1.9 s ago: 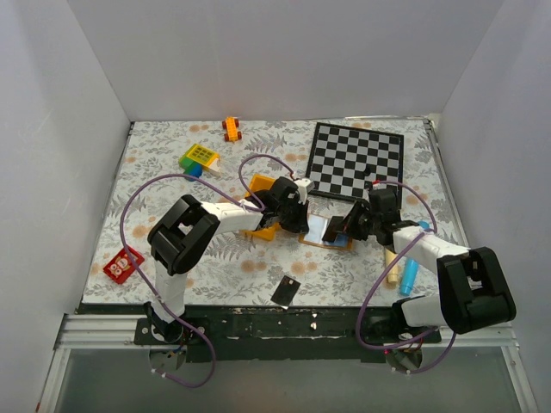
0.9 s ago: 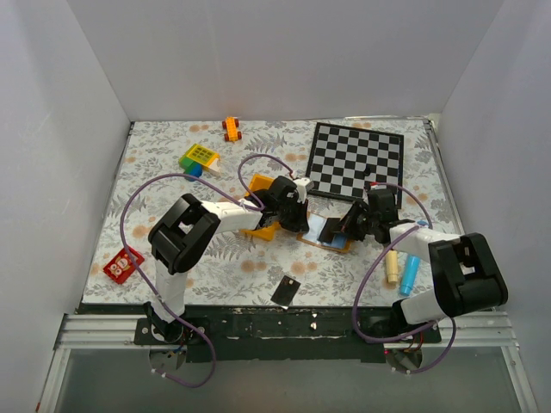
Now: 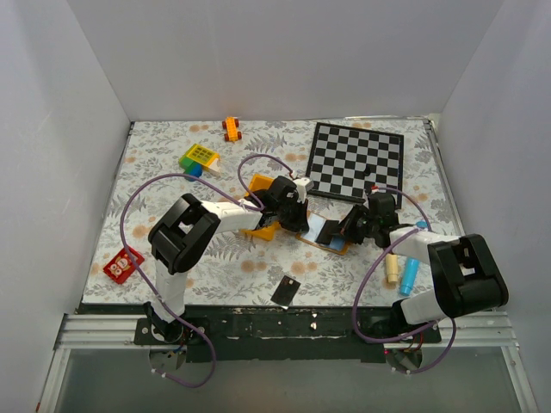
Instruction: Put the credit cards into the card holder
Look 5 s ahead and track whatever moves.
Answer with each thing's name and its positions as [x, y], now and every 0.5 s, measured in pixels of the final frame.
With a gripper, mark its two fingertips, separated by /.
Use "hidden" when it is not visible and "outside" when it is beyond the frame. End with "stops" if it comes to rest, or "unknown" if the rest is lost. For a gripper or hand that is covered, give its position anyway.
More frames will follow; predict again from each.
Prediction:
robot's left gripper: [308, 229]/[309, 230] [308, 229]/[309, 230] [308, 231]/[309, 231] [308, 233]/[309, 233] [308, 233]/[309, 233] [308, 233]/[309, 234] [308, 233]/[309, 234] [305, 234]/[306, 234] [294, 228]/[295, 228] [291, 226]/[292, 226] [297, 229]/[298, 229]

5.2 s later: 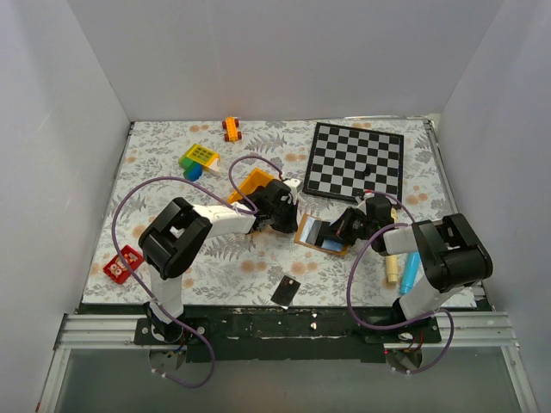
orange card holder with blue sleeves: [323, 235] [324, 235] [329, 238] [337, 242] [346, 245] stops
black credit card: [320, 234] [320, 234] [323, 236] [331, 239] [338, 243] stops
robot's left gripper: [297, 229]/[298, 229] [297, 229]/[298, 229] [299, 230]/[300, 230] [300, 230]/[300, 230] [300, 230]/[301, 230] [306, 230]/[307, 231] [330, 239]/[331, 240] stops
robot's right gripper: [321, 234]/[321, 234] [319, 233]/[319, 233] [322, 234]/[326, 237] [330, 237]/[335, 240] [339, 242]/[346, 244] [341, 243]/[348, 245] [338, 241]/[344, 244] [337, 242]/[343, 244] [338, 241]/[347, 244] [343, 241]/[352, 244] [354, 245]/[354, 245]

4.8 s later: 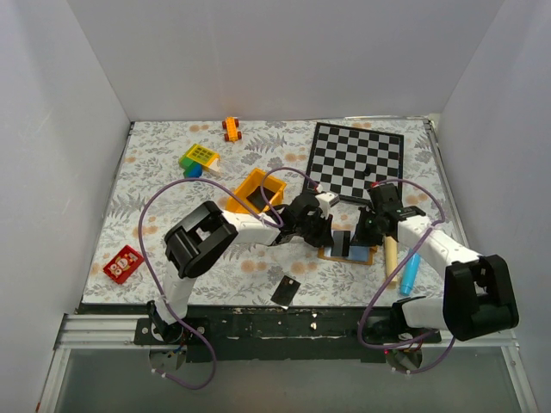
robot's left gripper: [332, 243]/[333, 243] [329, 240]/[329, 240] [322, 236]/[322, 237] [318, 240]/[319, 240] stops

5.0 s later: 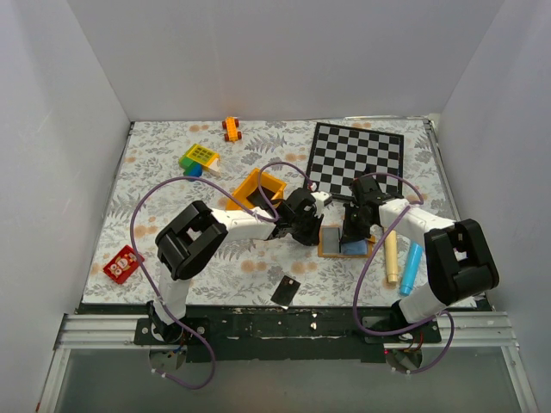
robot's right gripper: [341, 241]/[341, 241] [342, 236]/[342, 236] [346, 234]/[346, 234] [338, 234]/[338, 234] [343, 233]/[343, 233] [359, 234]/[359, 234] [354, 239]/[354, 239] [341, 236]/[341, 236] [325, 231]/[325, 231] [348, 225]/[348, 225] [364, 234]/[364, 234]

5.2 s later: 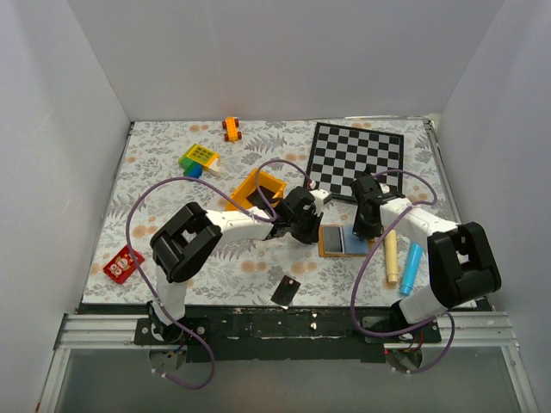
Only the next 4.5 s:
robot's right gripper: [362, 237]/[362, 237] [358, 237]/[358, 237] [350, 235]/[350, 235] [344, 232]/[344, 232] [351, 235]/[351, 235] [335, 233]/[335, 233] [324, 235]/[324, 235] [331, 222]/[331, 222] [350, 231]/[358, 232] [347, 234]/[354, 235]

